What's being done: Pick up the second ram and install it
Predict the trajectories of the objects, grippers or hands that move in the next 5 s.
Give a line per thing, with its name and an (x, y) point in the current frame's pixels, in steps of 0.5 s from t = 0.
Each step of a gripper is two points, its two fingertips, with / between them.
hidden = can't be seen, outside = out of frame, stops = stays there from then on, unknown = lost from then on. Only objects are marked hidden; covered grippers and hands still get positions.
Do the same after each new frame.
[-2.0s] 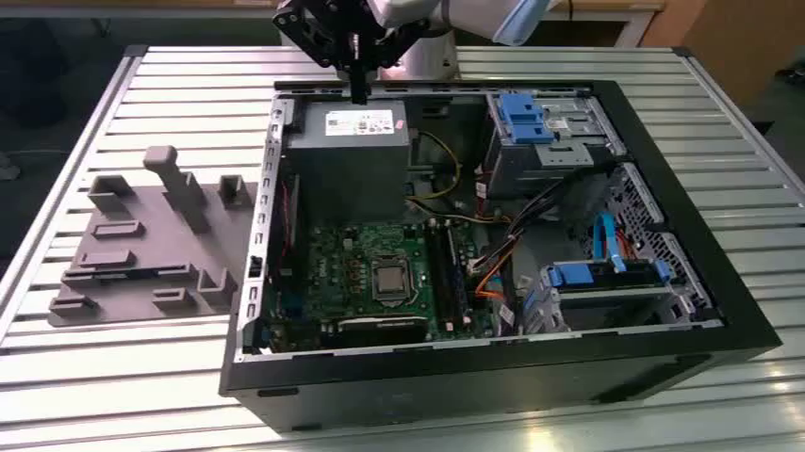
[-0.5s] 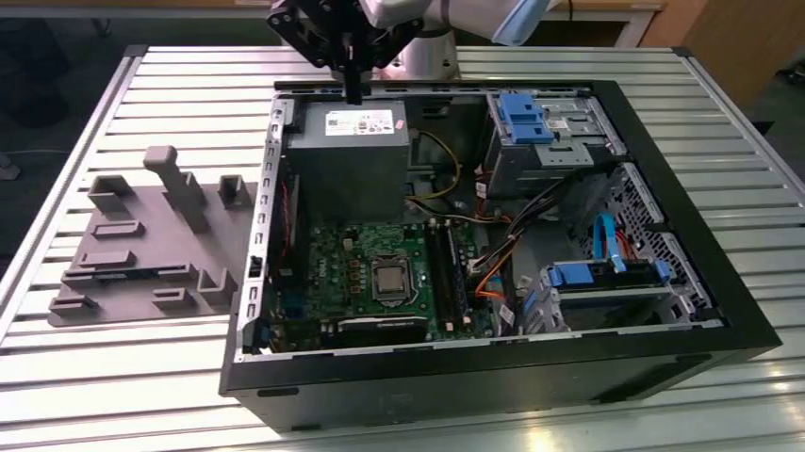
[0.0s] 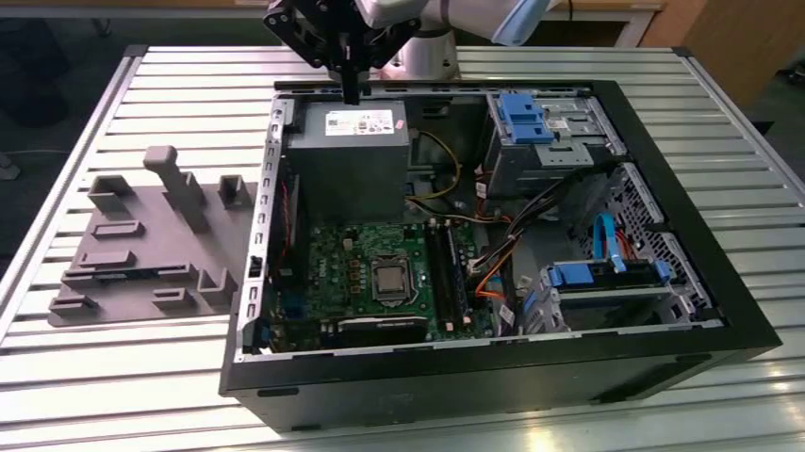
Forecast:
gripper: (353, 117)/(352, 117) (350, 117)/(349, 117) (347, 117)/(347, 117) (345, 118)/(345, 118) (343, 118)/(342, 118) (340, 118)/(340, 118) (338, 118)/(338, 118) (336, 119)/(335, 119) (333, 119)/(332, 119) stops

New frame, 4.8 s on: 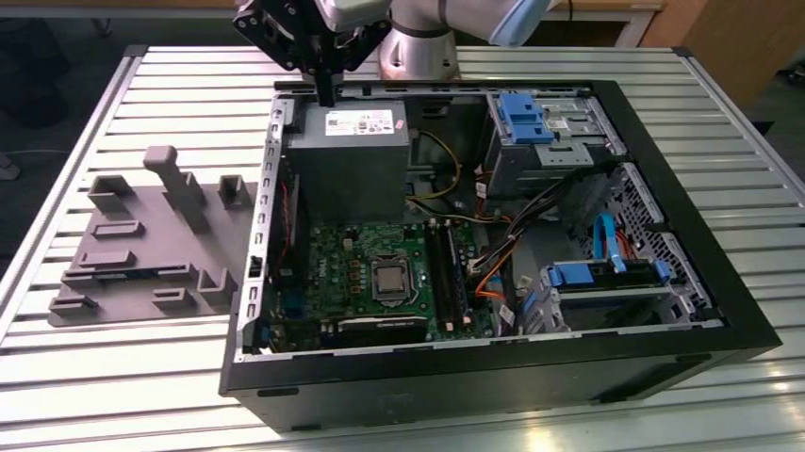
gripper: (329, 120)/(328, 120) (326, 120)/(326, 120) (323, 120)/(323, 120) (320, 121)/(320, 121) (317, 121)/(316, 121) (313, 121)/(313, 121) (311, 122)/(310, 122) (308, 122)/(307, 122) (306, 123)/(305, 123) stops

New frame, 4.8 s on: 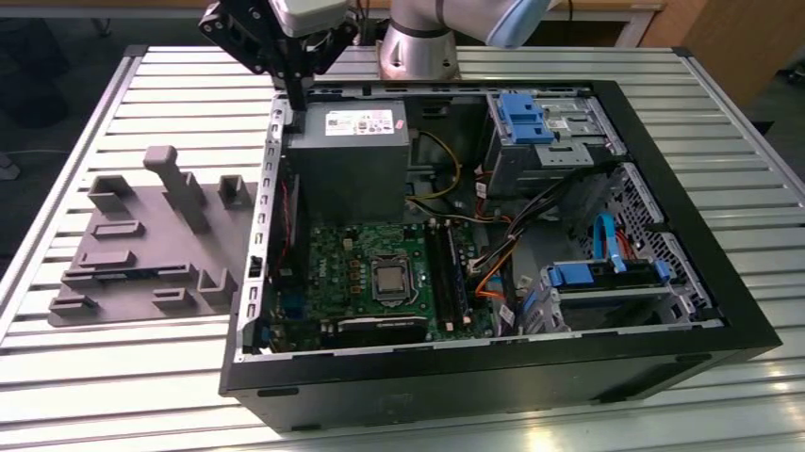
gripper: (302, 123)/(302, 123) (300, 124)/(300, 124) (298, 124)/(297, 124) (296, 125)/(295, 125) (293, 125)/(293, 125) (291, 126)/(290, 126) (289, 126)/(288, 126) (287, 127)/(286, 127) stops

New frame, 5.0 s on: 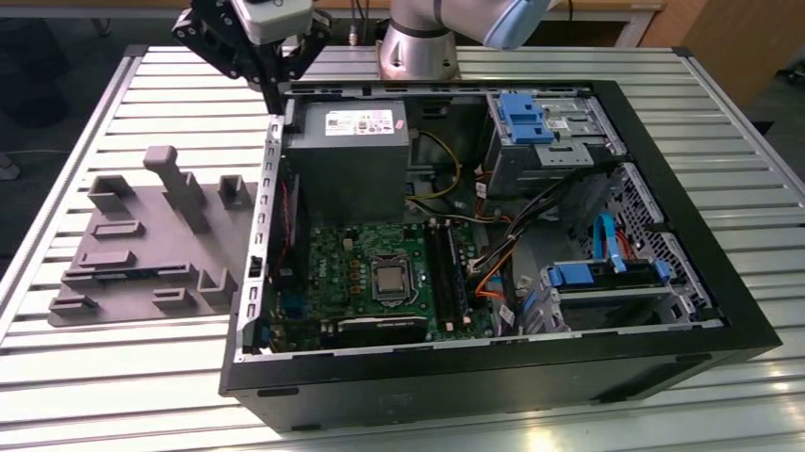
gripper: (281, 128)/(280, 128) (277, 128)/(276, 128) (272, 129)/(271, 129) (267, 129)/(266, 129) (262, 130)/(261, 130) (259, 130)/(258, 130) (259, 130)/(258, 130) (257, 130)/(257, 130) (253, 131)/(252, 131) (247, 131)/(246, 131) (242, 131)/(241, 131)

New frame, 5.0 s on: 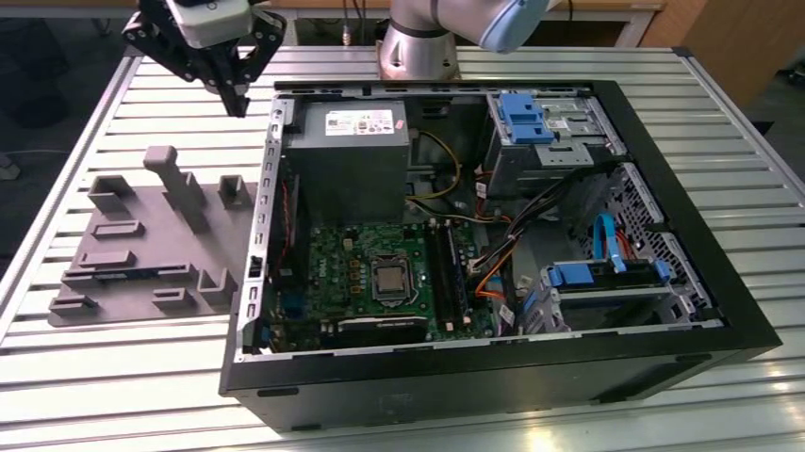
gripper: (242, 131)/(241, 131) (237, 131)/(236, 131) (233, 132)/(232, 132) (228, 132)/(228, 132) (224, 132)/(224, 132) (220, 132)/(220, 132) (216, 133)/(216, 133) (213, 133)/(212, 133) (209, 133)/(208, 133) (205, 133)/(205, 133) (202, 134)/(201, 134)

